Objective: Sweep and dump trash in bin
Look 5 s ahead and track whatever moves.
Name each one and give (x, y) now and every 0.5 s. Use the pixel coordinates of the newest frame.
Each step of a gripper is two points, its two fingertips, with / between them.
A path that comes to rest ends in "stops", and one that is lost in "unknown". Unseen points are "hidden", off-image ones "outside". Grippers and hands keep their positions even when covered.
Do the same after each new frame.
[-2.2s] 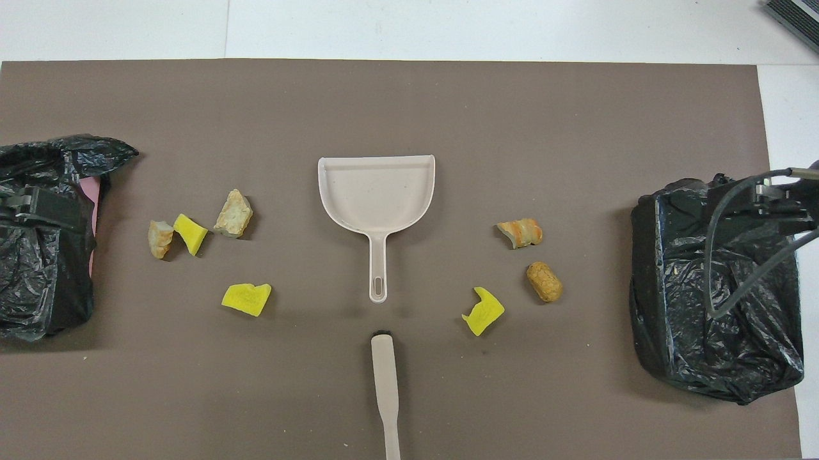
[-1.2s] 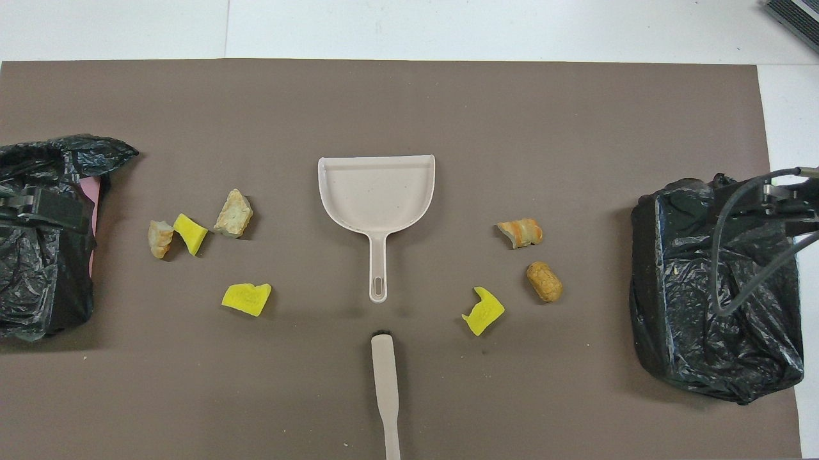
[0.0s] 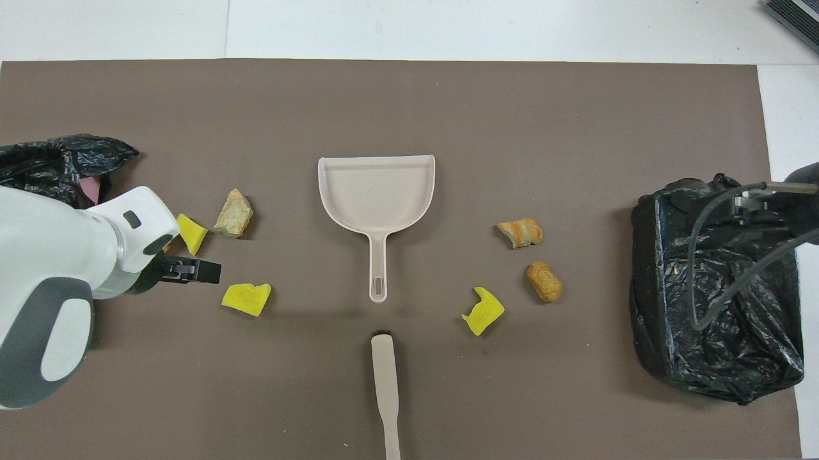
beige dustpan: (376, 207) (376, 207) (376, 207) (376, 207) (376, 207) (378, 205) (393, 186) (393, 180) (399, 211) (406, 245) (413, 268)
beige hand brush: (386, 408) (386, 408) (386, 408) (386, 408) (386, 408) (386, 408) (386, 408) (381, 398) (353, 359) (295, 306) (218, 257)
robot's left gripper: (210, 273)/(154, 269) (283, 301)/(232, 297) (341, 344)/(290, 343) (394, 400)/(343, 401) (412, 431)/(361, 434) (417, 445)/(367, 445) (418, 451)/(375, 454) (402, 446)/(388, 448) (370, 396)/(357, 400) (323, 338)/(309, 342) (240, 292)/(225, 297)
robot's right gripper: (763, 230)/(691, 223) (639, 220)/(574, 222) (498, 238)/(443, 241) (432, 259)/(381, 263) (402, 264)/(355, 269) (393, 265)/(366, 268) (404, 245)/(388, 246) (430, 228)/(416, 236) (467, 223)/(462, 238) (478, 242)/(478, 259) (479, 253)/(480, 270)

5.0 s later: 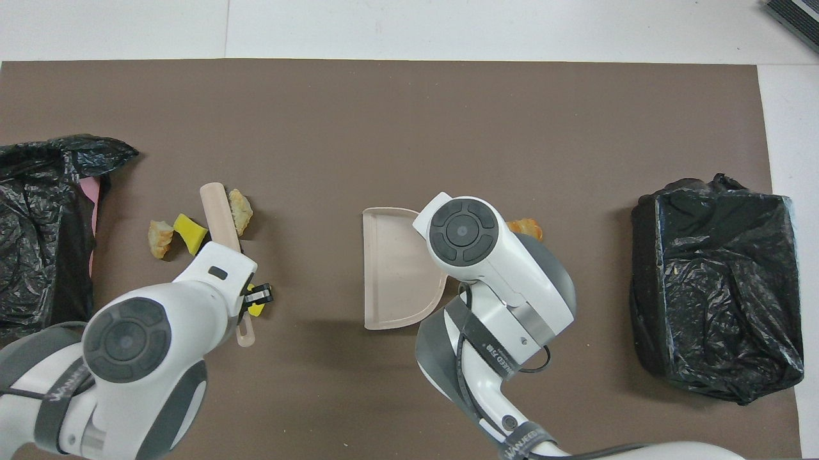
beige hand brush: (227, 259) (145, 242) (118, 246) (157, 251) (232, 251) (300, 269) (335, 288) (356, 297) (312, 289) (241, 304) (203, 322)
small bread chunk: (160, 239) hidden (161, 239) (190, 239) (259, 238) (323, 255) (359, 274) (382, 288) (374, 285) stops
large bread chunk: (233, 215) (233, 215) (233, 215) (249, 213) (288, 210) (339, 214) (354, 218) (359, 220) (347, 217) (337, 217) (334, 214)
small yellow sponge wedge: (191, 233) (191, 233) (191, 233) (212, 241) (265, 262) (314, 289) (336, 313) (347, 327) hidden (346, 330) (346, 330)
robot's left gripper: (249, 295)/(234, 300) (156, 275)/(141, 278) (104, 281)/(89, 283) (163, 283)/(150, 282) (227, 282)/(214, 279) (300, 306)/(288, 303) (341, 334)/(328, 332) (361, 339)/(347, 337) (320, 327)/(305, 328) (254, 337)/(240, 341) (217, 353)/(203, 360)

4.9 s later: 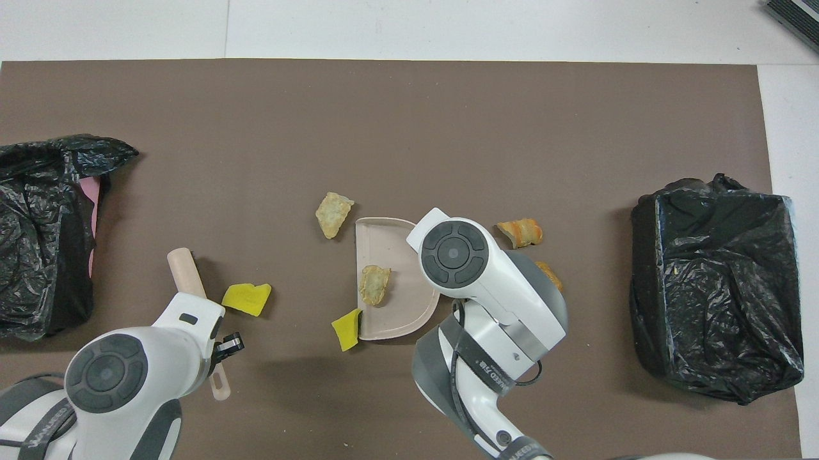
beige hand brush: (200, 321) (215, 328) (275, 337) (341, 339) (366, 314) (335, 274) (298, 215) (286, 192) (292, 216) (296, 252) (327, 286)
small bread chunk: (374, 285) (374, 285) (374, 285) (388, 284) (411, 282) (409, 276) (408, 275) (408, 275) (408, 275) (408, 275) (414, 286)
large bread chunk: (334, 213) (335, 215) (333, 213) (333, 213) (333, 213) (333, 213) (333, 213) (333, 213) (335, 223) (342, 249) (369, 279)
small yellow sponge wedge: (346, 330) (346, 330) (346, 330) (368, 325) (402, 315) (397, 309) (395, 308) (395, 308) (395, 308) (395, 308) (397, 315)
larger yellow sponge piece: (247, 299) (248, 299) (300, 290) (360, 280) (393, 267) (386, 254) (385, 252) (385, 252) (385, 252) (385, 252) (399, 264)
robot's left gripper: (221, 351)/(207, 357) (234, 358)/(221, 363) (292, 367)/(279, 371) (361, 381)/(348, 383) (402, 351)/(389, 355) (360, 308)/(348, 312) (302, 255)/(288, 256) (275, 222)/(262, 218) (276, 248)/(267, 240) (272, 288)/(263, 279) (312, 321)/(302, 314)

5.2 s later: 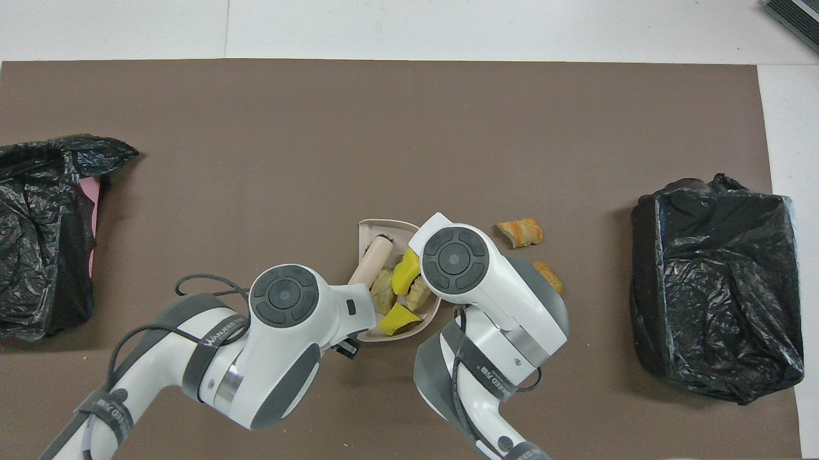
beige dustpan: (408, 280) (408, 280) (408, 280) (420, 262) (480, 247) (588, 244) (718, 266) (792, 298) (792, 295) (781, 286) (785, 289)
beige hand brush: (343, 299) (345, 305) (313, 281) (287, 271) (284, 277) (291, 293) (324, 322) (347, 349) stops
small bread chunk: (417, 293) (417, 293) (410, 286) (424, 269) (486, 256) (590, 254) (716, 275) (794, 305) (801, 302) (756, 289) (703, 284)
large bread chunk: (383, 290) (384, 290) (375, 286) (386, 270) (444, 257) (545, 255) (672, 278) (750, 308) (754, 307) (716, 304) (679, 308)
small yellow sponge wedge: (398, 319) (402, 319) (399, 319) (410, 303) (470, 291) (572, 292) (699, 316) (779, 347) (789, 343) (770, 330) (756, 328)
larger yellow sponge piece: (407, 271) (410, 270) (398, 255) (409, 239) (470, 222) (573, 216) (700, 237) (778, 267) (781, 266) (740, 253) (699, 245)
robot's left gripper: (334, 340)/(323, 333) (349, 345)/(336, 342) (325, 318)/(312, 320) (305, 307)/(291, 311) (304, 312)/(290, 316) (302, 321)/(288, 325) (341, 362)/(327, 364) (363, 385)/(345, 388) (370, 350)/(323, 362) (356, 305)/(309, 320) (326, 291)/(278, 294)
robot's right gripper: (476, 268)/(477, 284) (477, 268)/(477, 284) (477, 268)/(477, 285) (487, 251)/(487, 268) (549, 234)/(550, 252) (671, 230)/(671, 249) (809, 251)/(811, 271) outside outside outside outside

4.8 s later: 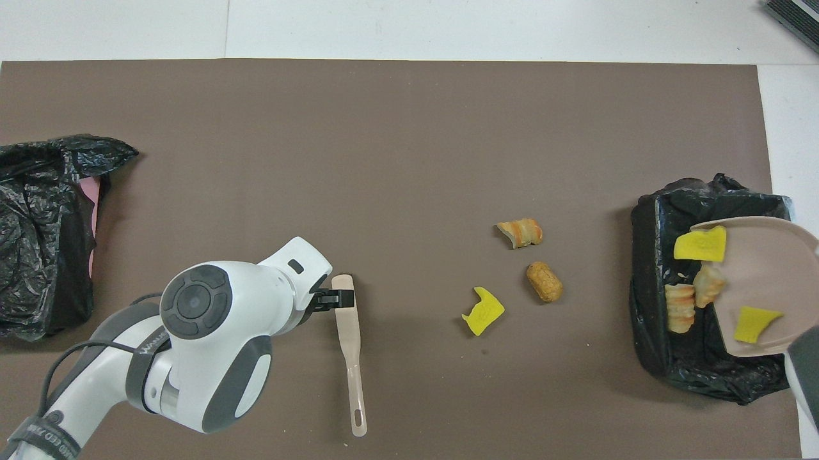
beige dustpan: (781, 284) (791, 297) (795, 293) (792, 280) (737, 248) (642, 196) (523, 155) (440, 147) (387, 159) (357, 170) (352, 173)
small yellow sponge wedge: (755, 323) (757, 335) (737, 330) (731, 328) (731, 328) hidden (731, 328) stops
robot's left gripper: (341, 297)/(292, 300) (287, 262)/(237, 271) (238, 235)/(185, 249) (218, 234)/(164, 248) (185, 228)/(132, 247) stops
robot's right gripper: outside outside outside outside outside (754, 230)/(740, 249) (587, 208)/(570, 219) (467, 204)/(450, 210) (394, 218)/(377, 220) (363, 230)/(347, 231) (358, 229)/(342, 230)

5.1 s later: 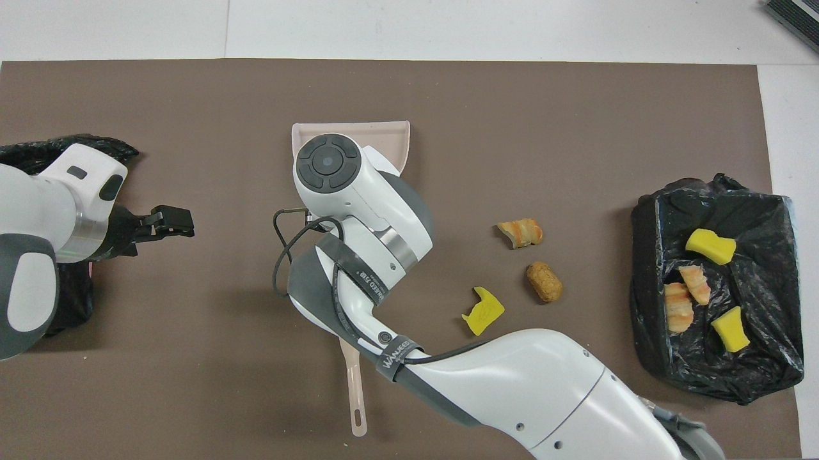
beige hand brush: (349, 350) (349, 350) (349, 350) (349, 350) (349, 350) (351, 351) (358, 351) (411, 359) (491, 351) (571, 323) (578, 320)
robot's left gripper: (187, 229)/(134, 247) (187, 229)/(134, 247) (187, 229)/(134, 247) (187, 229)/(134, 247) (189, 215)/(134, 233) (214, 216)/(159, 228) (262, 202)/(210, 206) (339, 210)/(291, 212) (367, 218)/(319, 219) (375, 227)/(332, 225) (356, 226)/(340, 226)
robot's right gripper: (359, 229)/(342, 230) (362, 229)/(332, 230) (353, 277)/(314, 277) (368, 360)/(323, 366) (377, 395)/(335, 403) (374, 400)/(349, 404) (368, 402)/(354, 404) (407, 422)/(392, 423) (502, 427)/(486, 424) (565, 380)/(550, 375) (580, 370)/(565, 367)

